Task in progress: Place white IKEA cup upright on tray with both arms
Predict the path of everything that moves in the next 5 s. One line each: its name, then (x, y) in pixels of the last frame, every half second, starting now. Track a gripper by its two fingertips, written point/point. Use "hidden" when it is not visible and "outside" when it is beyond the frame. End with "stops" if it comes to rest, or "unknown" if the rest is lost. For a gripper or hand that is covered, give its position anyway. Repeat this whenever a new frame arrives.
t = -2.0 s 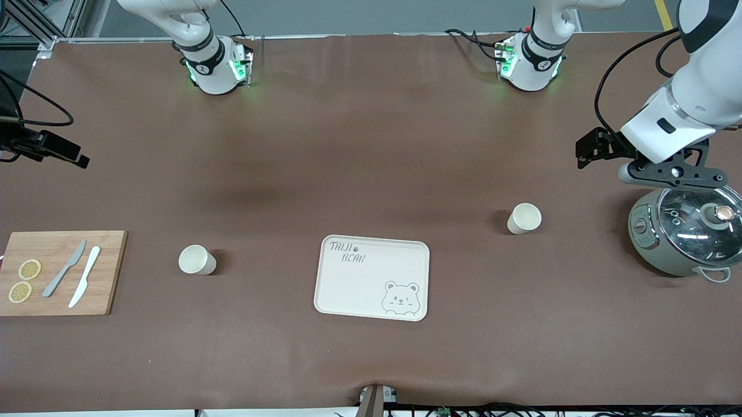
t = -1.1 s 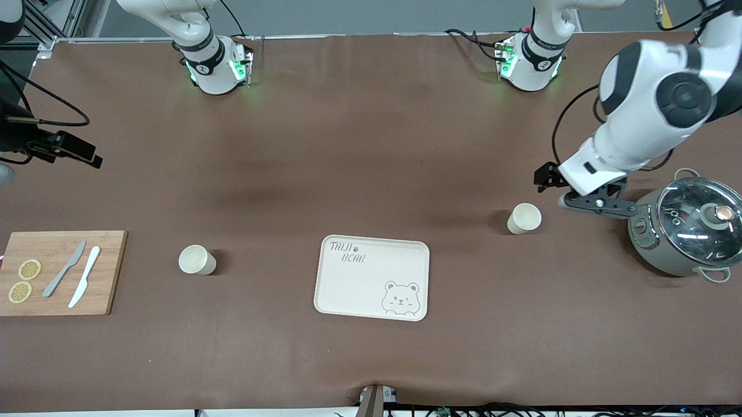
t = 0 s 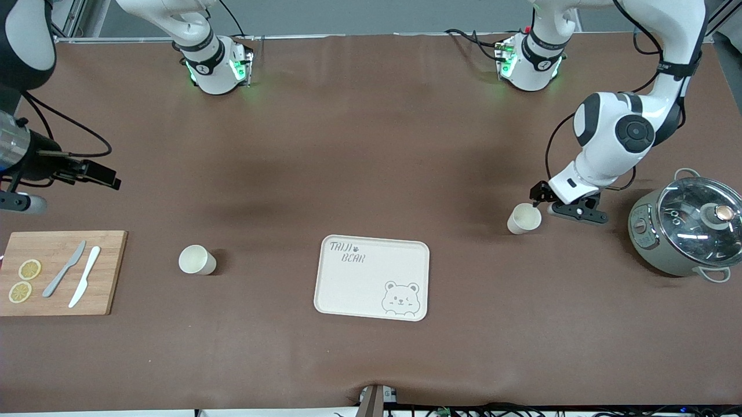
white cup: (197, 259) (197, 259) (197, 259) (197, 259) (197, 259) (197, 259) (197, 259) (197, 259) (199, 260) (207, 258) (229, 258)
white cup: (524, 219) (524, 219) (524, 219) (523, 220) (519, 224) (495, 228) (429, 233) (415, 255) (409, 263) stops
robot's left gripper: (535, 205)/(567, 213) (529, 212)/(560, 219) (522, 217)/(553, 225) (528, 222)/(543, 226) (534, 225)/(535, 225) (506, 233)/(507, 233) (438, 236)/(440, 236) (423, 257)/(424, 257) (418, 267)/(420, 266) stops
robot's right gripper: (78, 181)/(118, 186) (117, 224)/(155, 227) (139, 251)/(174, 252) (150, 265)/(184, 262) (158, 265)/(191, 261) (164, 265)/(196, 262) (169, 266)/(200, 263) (185, 266)/(195, 265) (190, 266)/(191, 266) (199, 260)/(200, 260) (219, 258)/(220, 258)

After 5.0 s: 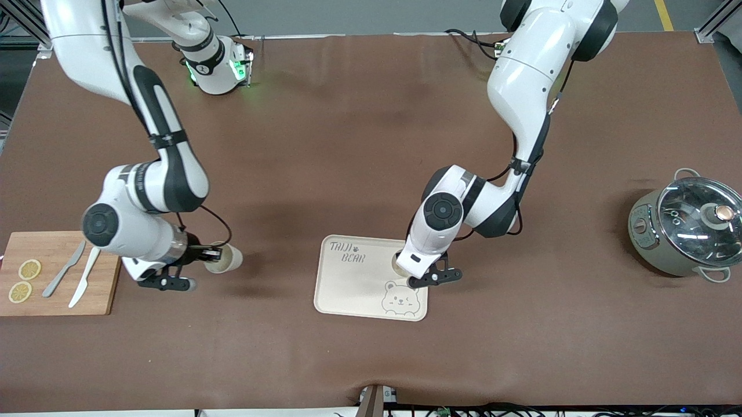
white cup: (224, 258) (283, 252) (322, 249) (335, 258) (341, 262) stops
robot's left gripper: (416, 264)/(417, 264) (414, 266)/(415, 266) (413, 266)/(414, 266) (412, 267)/(414, 267) (411, 267)/(412, 267) (405, 269)/(418, 267) (398, 268)/(429, 263) (407, 253)/(440, 247) (475, 260)/(513, 255) (526, 268)/(567, 268) (580, 221)/(627, 226)
robot's right gripper: (214, 258)/(215, 258) (275, 249)/(276, 250) (317, 245)/(318, 246) (335, 254)/(336, 255) (336, 258)/(337, 259) (337, 258)/(339, 259) (328, 254)/(344, 265) (321, 252)/(346, 269) (311, 238)/(338, 257) (285, 202)/(317, 222) (217, 168)/(255, 186)

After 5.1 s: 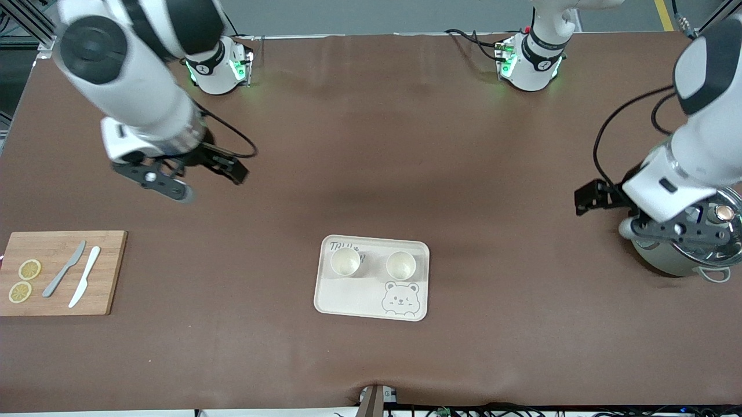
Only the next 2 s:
robot's left gripper: (579, 211)/(627, 216) (583, 169)/(634, 176) (590, 160)/(639, 168) (608, 151)/(658, 158) (614, 157)/(665, 164)
robot's right gripper: (198, 162)/(237, 179) (98, 148)/(142, 158) (48, 158)/(94, 163) (39, 169)/(85, 170) (43, 168)/(85, 169)

